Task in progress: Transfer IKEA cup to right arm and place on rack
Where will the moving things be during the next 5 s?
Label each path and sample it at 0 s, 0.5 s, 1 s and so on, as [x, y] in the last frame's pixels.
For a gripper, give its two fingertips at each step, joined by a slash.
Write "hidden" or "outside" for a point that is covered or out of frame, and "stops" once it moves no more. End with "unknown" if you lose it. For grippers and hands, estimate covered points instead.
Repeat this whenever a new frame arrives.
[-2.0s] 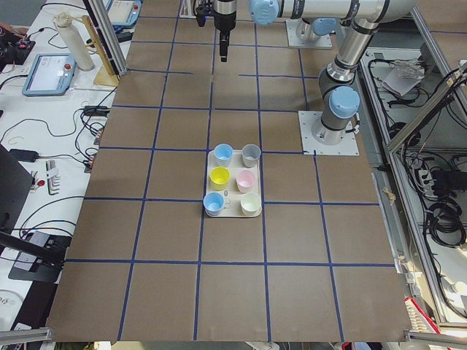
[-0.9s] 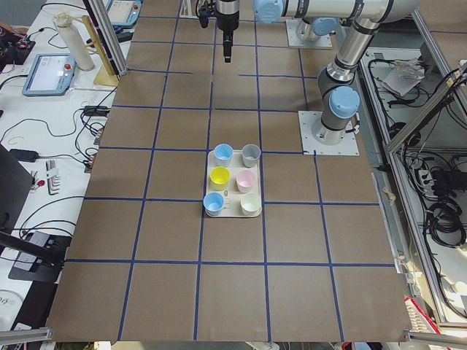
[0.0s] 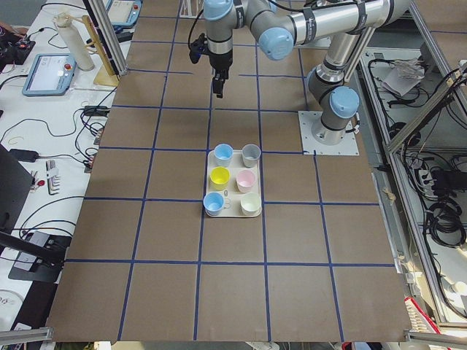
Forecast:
light blue cup: [223, 155] [223, 155] [223, 155] [223, 155] [223, 155] [224, 155] [224, 149] [221, 126] [217, 103] [215, 75] [214, 37]
robot's left gripper: [220, 106]/[226, 89] [214, 139]/[222, 126] [213, 157]/[220, 146] [211, 161]/[219, 150] [212, 161]/[219, 150] [213, 162]/[221, 151] [216, 159]/[218, 156] [215, 153]/[215, 152] [212, 127]/[212, 127] [212, 82]/[212, 81] [216, 37]/[216, 36]

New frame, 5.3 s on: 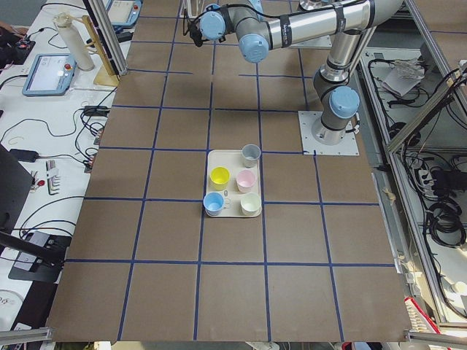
robot's left gripper: [218, 21]/[218, 21] [221, 3]/[221, 2] outside outside outside outside outside outside outside outside outside

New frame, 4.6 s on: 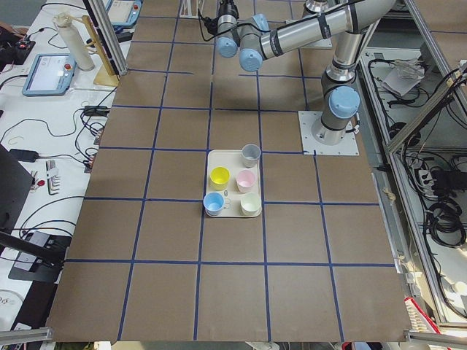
robot's left gripper: outside [231, 1]/outside [226, 16]/outside [213, 43]/[202, 24] [206, 63]/[199, 43] [217, 69]/[215, 53] [231, 68]/[231, 53] [234, 67]/[235, 52] [233, 65]/[233, 50] stops

